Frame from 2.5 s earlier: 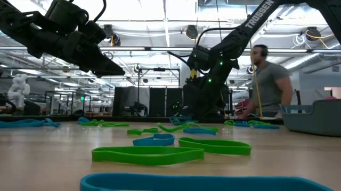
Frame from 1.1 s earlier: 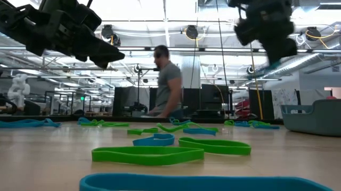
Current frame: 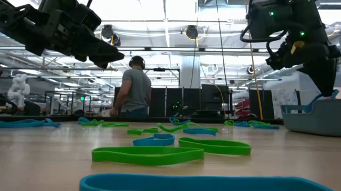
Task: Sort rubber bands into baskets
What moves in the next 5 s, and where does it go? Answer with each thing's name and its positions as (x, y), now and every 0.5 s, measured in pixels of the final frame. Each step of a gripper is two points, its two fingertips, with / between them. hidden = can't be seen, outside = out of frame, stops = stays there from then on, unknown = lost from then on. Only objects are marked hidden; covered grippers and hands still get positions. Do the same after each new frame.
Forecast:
blue rubber band: (242, 124) (242, 124) (242, 124) (242, 124) (242, 124) (242, 124) (242, 124) (245, 118) (259, 107) (283, 105) (307, 103)
robot's left gripper: (123, 56)/(116, 50) (122, 63)/(116, 59) (134, 79)/(129, 75) (138, 86)/(133, 82) (138, 86)/(133, 82) (138, 87)/(132, 83) (137, 87)/(132, 84) (137, 87)/(132, 84) (135, 85)/(130, 82) (120, 67)/(113, 62) (107, 76)/(99, 70)
robot's right gripper: (331, 96)/(331, 96) (332, 95)/(335, 93) (265, 87)/(270, 88) (237, 104)/(241, 105) (243, 126)/(246, 126) (241, 124)/(245, 124) (242, 129)/(244, 129) (244, 123)/(244, 123) (255, 89)/(255, 89) (295, 73)/(295, 73) (331, 89)/(331, 89)

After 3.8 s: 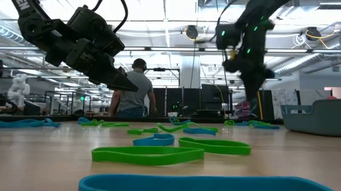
blue rubber band: (250, 108) (274, 106) (297, 104) (321, 101) hidden hidden hidden hidden hidden hidden hidden
blue rubber band: (205, 184) (205, 184) (205, 184) (205, 184) (205, 184) (205, 184) (205, 184) (205, 184) (203, 184) (197, 185) (186, 133)
robot's left gripper: (136, 89)/(131, 85) (128, 69)/(122, 64) (110, 78)/(103, 72) (96, 73)/(85, 64) (94, 60)/(81, 50) (93, 59)/(79, 50) (88, 52)/(72, 42) (89, 52)/(73, 43) stops
robot's right gripper: (249, 102)/(249, 102) (270, 78)/(270, 78) (323, 78)/(323, 78) (334, 94)/(334, 94) (337, 92)/(340, 93) (276, 51)/(279, 58) outside/(233, 7) (218, 48)/(204, 68) (224, 150)/(208, 148) outside (174, 117)/(174, 117)

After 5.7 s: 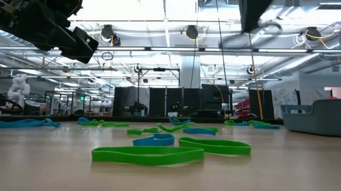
blue rubber band: (251, 35) (279, 63) (307, 91) hidden hidden hidden hidden hidden hidden hidden hidden
blue rubber band: (84, 120) (84, 120) (84, 120) (84, 120) (84, 120) (84, 120) (84, 120) (84, 120) (86, 117) (87, 113) (89, 109)
robot's left gripper: (89, 52)/(73, 44) (89, 53)/(73, 44) (90, 52)/(73, 45) (90, 52)/(73, 45) (92, 54)/(77, 47) (102, 63)/(90, 58) (103, 93)/(102, 93) (84, 110)/(86, 111) (82, 119)/(84, 121) (81, 121)/(82, 122) (89, 110)/(89, 110)
robot's right gripper: (249, 34)/(249, 34) (280, 29)/(280, 29) (319, 88)/(319, 88) (323, 98)/(323, 98) (323, 97)/(326, 96) (256, 67)/(260, 69) (201, 63)/(204, 65) (192, 84)/(194, 85) (185, 77)/(186, 78) (183, 76)/(185, 77) (182, 74)/(184, 75)

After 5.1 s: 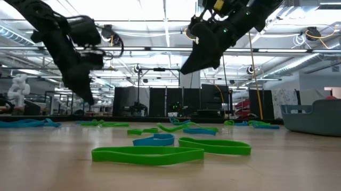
blue rubber band: (90, 108) (95, 91) (101, 75) (107, 62) (110, 63) (137, 69) (196, 72) (281, 76) (312, 104) hidden hidden
robot's left gripper: (92, 104)/(92, 104) (109, 55)/(109, 55) (109, 50)/(109, 49) (109, 49)/(109, 48) (109, 49)/(108, 48) (109, 72)/(103, 64) (90, 92)/(91, 91) (87, 93)/(88, 92) (83, 95)/(84, 93) (75, 86)/(74, 82) (51, 102)/(51, 102)
robot's right gripper: (181, 71)/(182, 73) (146, 54)/(147, 54) (116, 55)/(120, 52) (113, 48)/(116, 46) (115, 49)/(115, 49) (121, 52)/(121, 52) (186, 63)/(186, 63) (281, 70)/(281, 70) (310, 101)/(310, 101) (310, 102)/(309, 100) (266, 76)/(266, 78)

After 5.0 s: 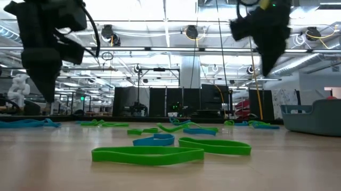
blue rubber band: (50, 123) (50, 123) (50, 124) (56, 115) (70, 91) (92, 65) (108, 48) (113, 45) (125, 49) (203, 61) (296, 77)
robot's left gripper: (51, 102)/(51, 102) (54, 117)/(51, 120) (50, 124)/(46, 128) (41, 125)/(41, 125) (75, 81)/(75, 81) (94, 46)/(94, 46) (111, 28)/(111, 28) (115, 26)/(115, 26) (113, 38)/(108, 32) (99, 53)/(92, 48) (108, 62)/(101, 57)
robot's right gripper: (266, 76)/(266, 78) (213, 44)/(213, 49) (194, 25)/(193, 31) (185, 31)/(185, 36) (163, 54)/(163, 56) (123, 34)/(126, 37) (121, 31)/(123, 35) (121, 33)/(123, 36) (128, 42)/(128, 42) (204, 47)/(204, 47) (301, 69)/(301, 69)

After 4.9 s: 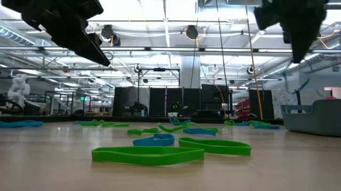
blue rubber band: (266, 127) (266, 127) (266, 127) (266, 127) (266, 127) (266, 127) (267, 126) (270, 124) (288, 114) (306, 104) (323, 94)
robot's left gripper: (108, 63)/(102, 60) (108, 59)/(98, 52) (107, 38)/(92, 28) (122, 80)/(103, 78) (143, 85)/(128, 84) (130, 96)/(112, 95) (129, 96)/(112, 96) (131, 45)/(124, 45) (129, 64)/(124, 63) stops
robot's right gripper: (295, 63)/(295, 63) (326, 92)/(326, 91) (333, 92)/(332, 90) (277, 57)/(278, 64) (230, 74)/(234, 77) (249, 111)/(253, 111) (253, 127)/(257, 126) (258, 125)/(259, 125) (261, 92)/(261, 92) (304, 83)/(304, 83) (319, 93)/(319, 93)

